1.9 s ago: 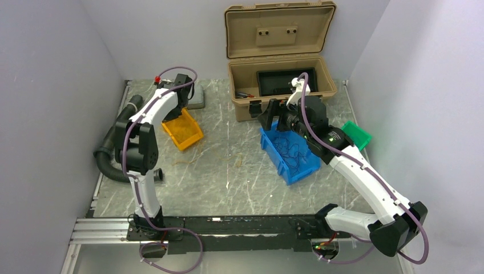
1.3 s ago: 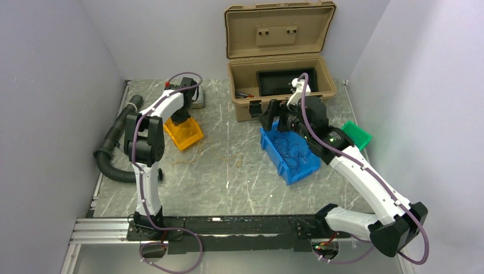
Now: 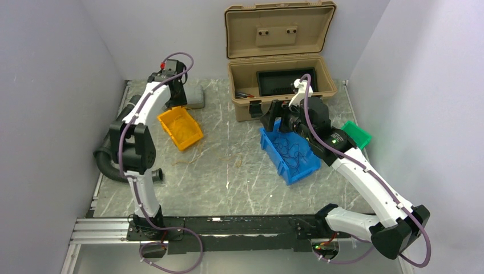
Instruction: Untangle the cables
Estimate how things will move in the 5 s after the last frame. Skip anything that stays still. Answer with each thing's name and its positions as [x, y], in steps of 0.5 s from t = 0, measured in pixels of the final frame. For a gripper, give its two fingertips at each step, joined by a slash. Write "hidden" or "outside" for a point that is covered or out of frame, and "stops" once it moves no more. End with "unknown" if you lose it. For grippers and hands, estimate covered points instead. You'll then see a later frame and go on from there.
robot's left gripper: [171, 109]/[181, 107] [176, 108]/[176, 108] [163, 103]/[163, 103] [163, 107]/[163, 107] [166, 97]/[166, 97] [155, 104]/[155, 104] [148, 106]/[148, 106] [152, 103]/[152, 103] [152, 103]/[152, 103] [162, 96]/[162, 96] [180, 105]/[180, 105]
robot's right gripper: [261, 118]/[281, 116] [261, 118]/[281, 116] [261, 118]/[281, 116] [261, 118]/[281, 116] [262, 118]/[282, 116] [261, 118]/[281, 116] [250, 121]/[268, 117] [197, 123]/[210, 116] [183, 121]/[190, 117] [180, 124]/[181, 123] [193, 132]/[193, 132]

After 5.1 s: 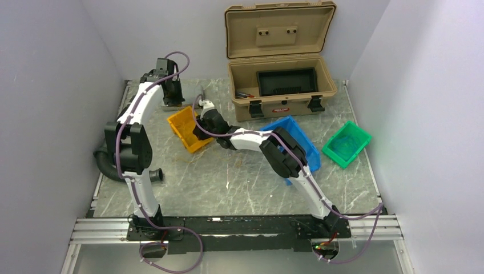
thin yellow cable: [209, 157] [213, 160] [215, 160] [215, 161] [216, 161] [216, 161] [217, 162] [217, 162] [214, 160] [203, 153] [191, 146]
robot's left gripper: [181, 106]/[181, 106] [192, 133]/[192, 133] [192, 133]/[192, 133] [189, 131]/[194, 130] [182, 124]/[193, 124] [178, 124]/[195, 125] [172, 135]/[193, 135] [159, 141]/[182, 139] [160, 141]/[182, 141] [168, 139]/[189, 141] [144, 134]/[169, 132]
robot's right gripper: [194, 133]/[194, 132] [197, 134]/[198, 134] [198, 126]/[206, 123] [204, 137]/[220, 134] [209, 141]/[211, 141] [204, 140]/[214, 137] [203, 142]/[222, 139] [204, 152]/[217, 150] [209, 150]/[209, 150] [205, 140]/[206, 140] [183, 132]/[184, 131]

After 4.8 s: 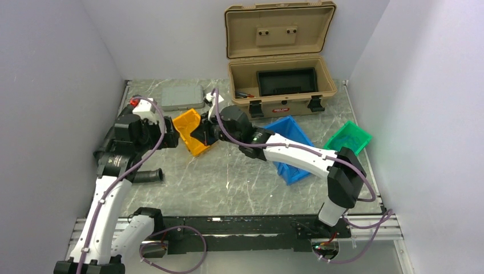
thin yellow cable: [194, 148] [187, 142] [189, 140] [192, 138] [194, 135] stops
robot's left gripper: [155, 134]/[178, 133] [134, 135]/[160, 130] [156, 137]/[175, 134] [161, 137]/[181, 135] [160, 137]/[181, 135] [160, 140]/[182, 138] [171, 143]/[190, 141] [181, 155]/[198, 153] [165, 152]/[186, 151] [145, 144]/[166, 141] [146, 139]/[167, 138]
robot's right gripper: [191, 134]/[191, 134] [182, 126]/[183, 126] [195, 115]/[195, 115] [192, 116]/[192, 116] [193, 137]/[193, 137] [194, 128]/[207, 123] [226, 123]/[245, 117] [279, 133]/[300, 134] [311, 142]/[333, 151] [319, 136]/[340, 143] [316, 128]/[337, 134]

